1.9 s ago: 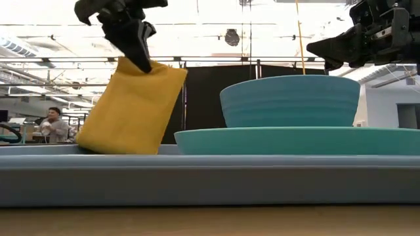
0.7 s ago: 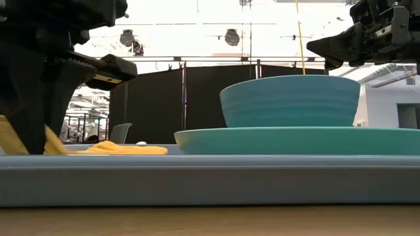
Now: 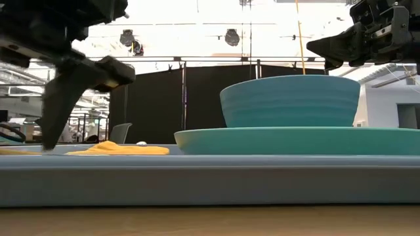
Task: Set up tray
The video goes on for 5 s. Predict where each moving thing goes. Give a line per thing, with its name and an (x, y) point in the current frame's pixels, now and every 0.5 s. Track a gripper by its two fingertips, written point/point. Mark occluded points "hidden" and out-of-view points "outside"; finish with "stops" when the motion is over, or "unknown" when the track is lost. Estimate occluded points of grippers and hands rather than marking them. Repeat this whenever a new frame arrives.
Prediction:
robot's left gripper: (54, 148)/outside (126, 79)/(118, 80) (116, 97)/(116, 97) (119, 98)/(119, 98) (121, 97)/(122, 97) (123, 94)/(123, 94) (116, 117)/(116, 117) (160, 95)/(164, 94) (152, 116)/(166, 118) (165, 113)/(173, 113) (175, 99)/(175, 99)
robot's right gripper: (306, 46)/(306, 46) (306, 46)/(306, 46) (306, 46)/(306, 46) (306, 47)/(306, 47) (306, 47)/(306, 47) (306, 47)/(306, 47) (306, 40)/(306, 40) (306, 41)/(306, 41) (306, 48)/(306, 48) (306, 55)/(306, 55) (308, 68)/(308, 68)

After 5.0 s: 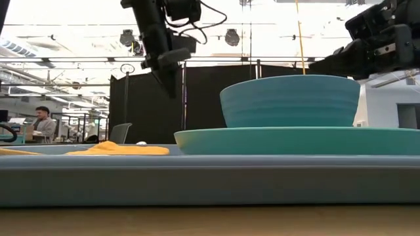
yellow cloth napkin: (68, 153) (68, 153) (68, 153) (68, 153) (68, 153) (68, 153) (68, 153) (68, 153) (78, 153) (85, 153) (86, 153)
teal plate: (303, 143) (303, 143) (303, 143) (303, 143) (303, 143) (301, 143) (301, 143) (310, 143) (348, 141) (368, 141) (364, 142)
blue bowl: (290, 110) (290, 110) (290, 110) (290, 110) (290, 110) (288, 110) (288, 110) (295, 112) (338, 106) (361, 105) (357, 108)
blue-grey tray: (207, 176) (207, 176) (207, 176) (207, 176) (207, 176) (207, 176) (207, 176) (207, 176) (215, 176) (221, 176) (222, 176)
robot's left gripper: (175, 99)/(175, 99) (150, 43)/(150, 43) (122, 63)/(122, 63) stops
robot's right gripper: (308, 68)/(308, 68) (316, 66)/(316, 66) (338, 71)/(338, 71) (351, 97)/(348, 101) (333, 126)/(328, 133) (326, 137)/(322, 142) (326, 134)/(321, 139) (332, 153)/(327, 156) (328, 156)/(326, 157) (324, 155)/(322, 156) (319, 129)/(315, 134)

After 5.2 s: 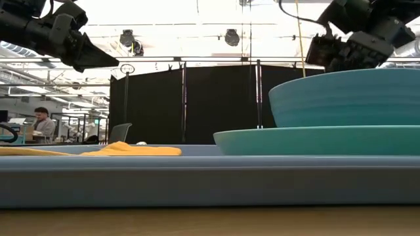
robot's left gripper: (120, 63)/(120, 62) (124, 55)/(124, 55) (148, 82)/(149, 82) (143, 111)/(154, 112) (156, 125)/(169, 124) (144, 126)/(155, 126) (152, 125)/(161, 124) (104, 65)/(106, 60) outside outside outside
robot's right gripper: (316, 110)/(311, 116) (299, 68)/(299, 70) (298, 64)/(298, 64) (304, 58)/(304, 58) (303, 53)/(302, 53) stops

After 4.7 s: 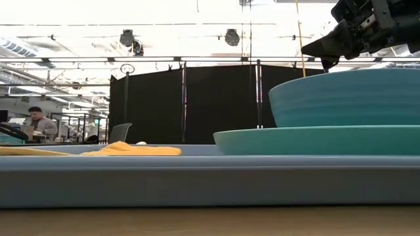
pink cup: hidden hidden hidden hidden (29, 50) (97, 74) (166, 97) (194, 111) (195, 117) (198, 121) (198, 121)
robot's left gripper: outside outside outside outside (65, 42)/(65, 42) (166, 83)/(166, 83) (193, 102)/(193, 102) (202, 105)/(202, 105) (204, 118)/(204, 118) (208, 122)/(206, 122) (218, 113)/(210, 112)

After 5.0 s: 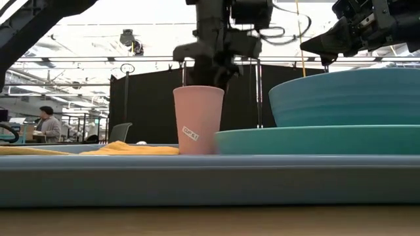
spoon with pink handle: (138, 146) (138, 146) (138, 146) (138, 146) (138, 146) (138, 146) (139, 146) (145, 146) (155, 133) (170, 100) (185, 67)
robot's left gripper: (218, 113)/(210, 112) (210, 51)/(203, 45) (183, 65)/(183, 64) (135, 109)/(137, 110) (128, 124)/(133, 125) (129, 142)/(136, 142) (128, 149)/(136, 150) (131, 157)/(135, 158) (140, 153)/(141, 153) (164, 113)/(165, 113) (187, 71)/(187, 71)
robot's right gripper: (300, 47)/(300, 47) (301, 49)/(301, 49) (301, 52)/(301, 52) (290, 42)/(290, 42) (285, 45)/(285, 45) (285, 46)/(285, 46) (285, 44)/(285, 45) (285, 44)/(285, 44) (285, 44)/(285, 44) (284, 40)/(284, 40) (269, 6)/(269, 10)

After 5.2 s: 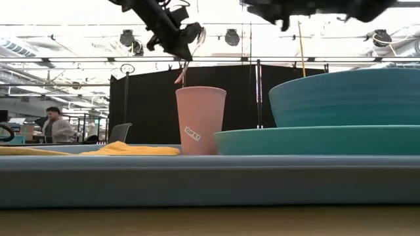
spoon with pink handle: (191, 55) (194, 49) (196, 47) (199, 51) (202, 55) (204, 55) (205, 53) (206, 45) (195, 15) (159, 9) (118, 26)
robot's left gripper: (191, 60)/(192, 60) (193, 53)/(194, 53) (194, 52)/(195, 52) (201, 53)/(202, 53) (202, 60)/(202, 61) (202, 59)/(203, 60) (205, 57)/(205, 57) (189, 58)/(190, 60) (137, 58)/(137, 58) (122, 61)/(122, 61) (122, 61)/(122, 61)
robot's right gripper: (242, 0)/(247, 9) (210, 17)/(219, 18) (215, 4)/(224, 8) (215, 14)/(223, 18) (221, 22)/(223, 23) (220, 27)/(222, 28) (221, 31)/(221, 31) (219, 21)/(219, 21) outside outside (134, 27)/(134, 27)

